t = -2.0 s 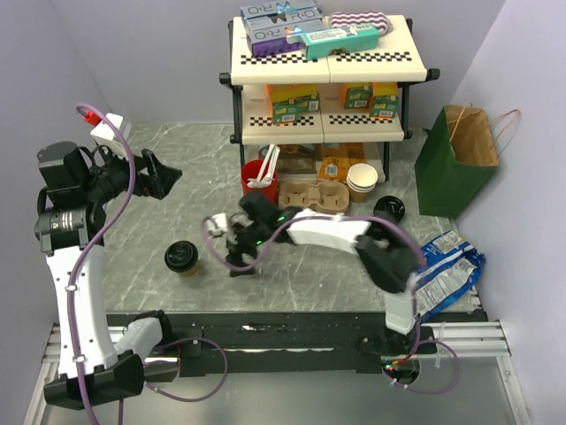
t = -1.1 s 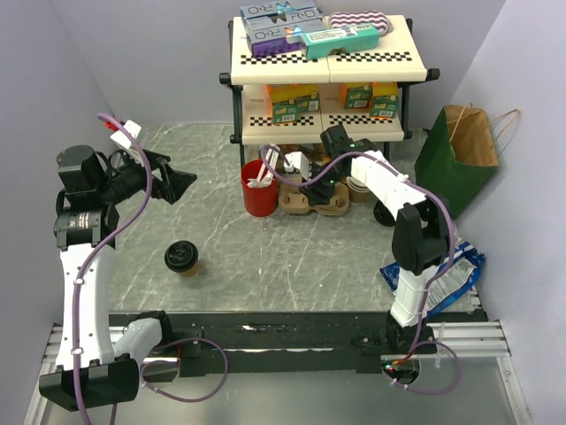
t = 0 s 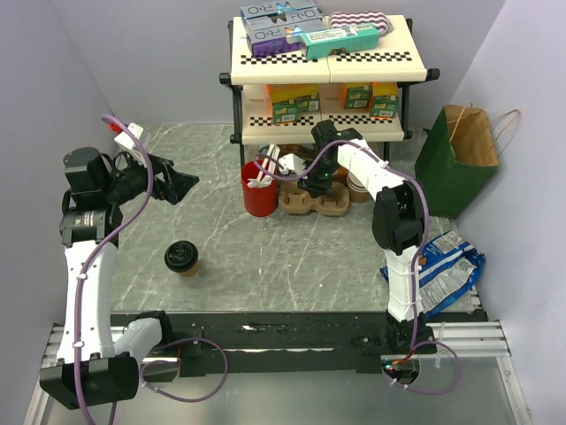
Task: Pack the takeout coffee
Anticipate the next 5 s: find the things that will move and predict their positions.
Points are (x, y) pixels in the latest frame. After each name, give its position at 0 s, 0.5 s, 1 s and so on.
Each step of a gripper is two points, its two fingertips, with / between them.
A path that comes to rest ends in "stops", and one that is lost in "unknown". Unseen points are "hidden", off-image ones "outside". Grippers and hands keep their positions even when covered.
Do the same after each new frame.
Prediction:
brown cardboard cup carrier: (314, 196) (314, 196) (314, 196) (314, 196) (314, 196) (315, 193) (315, 192) (314, 212) (313, 232) (342, 254) (364, 263)
robot's right gripper: (313, 198)/(312, 189) (313, 199)/(311, 189) (314, 201)/(313, 191) (314, 200)/(313, 190) (314, 199)/(313, 192) (315, 197)/(314, 189) (315, 194)/(315, 186) (314, 203)/(314, 195) (296, 232)/(298, 225) (343, 249)/(351, 247) (362, 261)/(371, 262)

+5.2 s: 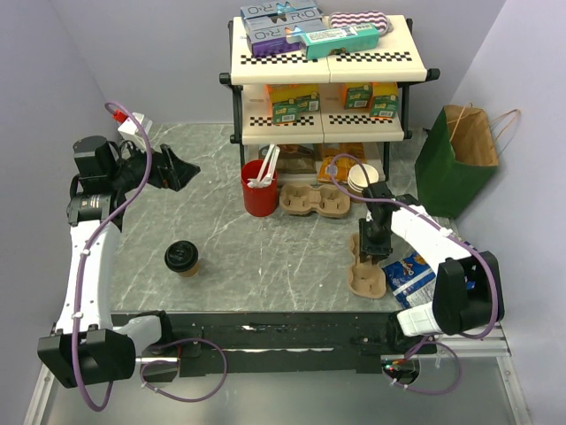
green paper bag: (455, 162) (455, 162) (455, 162) (455, 162) (455, 162) (456, 162) (484, 138) (431, 185) (368, 216) (312, 252) (273, 254)
robot's left gripper: (175, 159)/(199, 167) (184, 156)/(205, 164) (205, 136)/(224, 151) (208, 148)/(227, 164) (208, 149)/(227, 165) (208, 149)/(227, 165) (211, 146)/(228, 162) (199, 134)/(221, 153) (197, 138)/(220, 158) (193, 142)/(216, 162) (180, 145)/(208, 168)
robot's right gripper: (363, 261)/(372, 262) (359, 245)/(385, 245) (400, 155)/(426, 151) (439, 147)/(469, 144) (450, 156)/(464, 154) (459, 157)/(459, 157) (483, 147)/(483, 147) (440, 191)/(440, 191) (390, 222)/(390, 222) (343, 250)/(343, 250) (302, 250)/(302, 250)

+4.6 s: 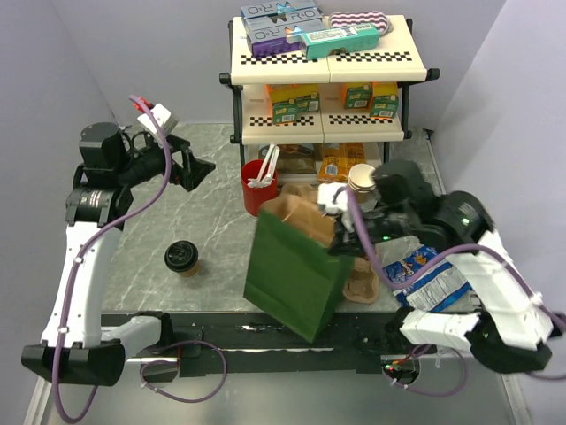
green paper bag: (298, 264) (264, 251) (260, 248) (259, 248) (259, 248) (250, 243) (238, 236) stops
robot's left gripper: (190, 143)/(215, 164) (180, 147)/(208, 171) (191, 162)/(213, 184) (222, 188)/(233, 212) (233, 212)/(234, 214) (217, 217)/(217, 217) (215, 218)/(215, 218) (217, 218)/(217, 218) stops
robot's right gripper: (328, 251)/(328, 251) (299, 248)/(299, 248) (303, 257)/(299, 235) (329, 233)/(334, 206) (343, 244)/(351, 222) (354, 269)/(360, 248) (350, 257)/(361, 249) (352, 267)/(367, 266) stops

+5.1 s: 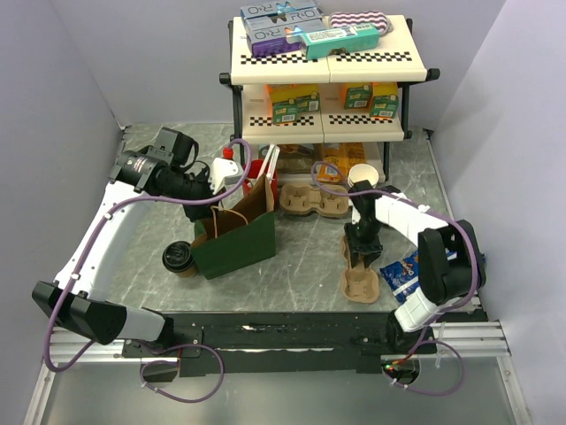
brown cardboard cup carrier: (359, 267) (357, 260) (320, 208) (278, 184) (255, 201) (249, 225) (244, 241) (238, 242) (238, 245) hidden hidden
green paper bag: (236, 234) (236, 234) (237, 236) (238, 238) (239, 238) (240, 234) (238, 238) (237, 241) (243, 247) (250, 250) (257, 253)
robot's left gripper: (219, 217)/(219, 217) (219, 217)/(219, 217) (217, 220)/(217, 220) (213, 220)/(213, 220) (214, 219)/(214, 219) (213, 220)/(213, 220) (211, 221)/(211, 221) (210, 223)/(210, 223) (220, 232)/(220, 232) (226, 233)/(226, 233) (231, 237)/(231, 237)
robot's right gripper: (353, 266)/(364, 266) (351, 258)/(361, 258) (325, 226)/(331, 216) (273, 185)/(276, 171) (265, 213)/(266, 197) (251, 233)/(250, 218) (252, 244)/(249, 231) (249, 244)/(246, 231) (255, 244)/(250, 232) (268, 248)/(261, 237) (274, 253)/(267, 244)

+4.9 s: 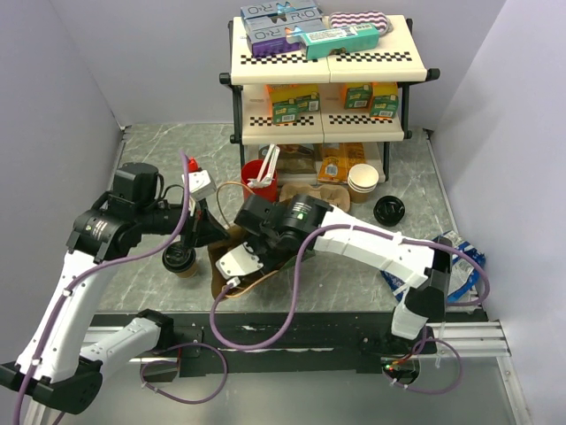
green paper bag: (256, 253) (263, 254) (267, 250) (269, 247) (269, 247) (267, 251) (265, 254) (267, 255) (264, 249) (259, 248) (259, 248)
robot's left gripper: (230, 236)/(230, 236) (239, 234)/(239, 234) (241, 231)/(241, 231) (242, 227)/(242, 227) (243, 224)/(243, 225) (248, 218)/(248, 218) (249, 215)/(249, 215) (248, 216)/(248, 216) (247, 220)/(247, 220) (241, 212)/(248, 227) (246, 190)/(253, 208)
robot's right gripper: (274, 253)/(267, 243) (280, 256)/(274, 246) (288, 260)/(283, 250) (294, 263)/(288, 254) (297, 268)/(289, 248) (286, 266)/(278, 241) (282, 261)/(275, 233) (275, 246)/(271, 216) (264, 190)/(272, 159) (285, 247)/(280, 212) (280, 258)/(270, 227)

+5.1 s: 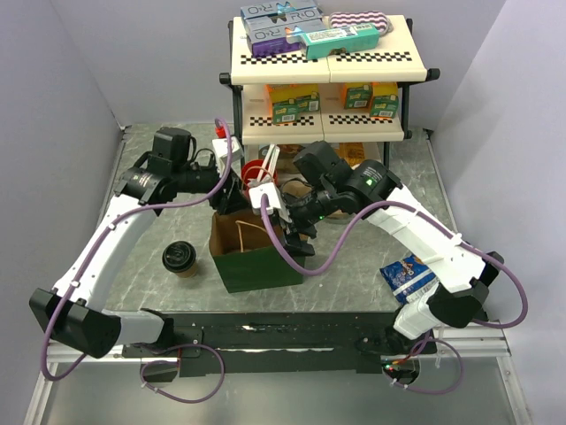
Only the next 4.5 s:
green paper bag: (259, 248) (259, 248) (258, 230) (258, 217) (260, 211) (264, 233) (264, 231) (264, 231) (264, 221) (264, 203)
robot's left gripper: (247, 188)/(254, 205) (255, 168)/(260, 180) (260, 161)/(260, 161) (252, 120)/(252, 120) (254, 116)/(254, 116) (246, 124)/(262, 155) (243, 121)/(260, 151) (259, 144)/(267, 163) (269, 148)/(269, 148) (259, 103)/(259, 103)
robot's right gripper: (279, 258)/(270, 227) (260, 237)/(258, 216) (249, 208)/(249, 208) (252, 168)/(252, 168) (251, 161)/(251, 161) (253, 206)/(260, 163) (265, 216)/(270, 175) (257, 226)/(259, 195) (252, 200)/(252, 200) (260, 150)/(260, 150)

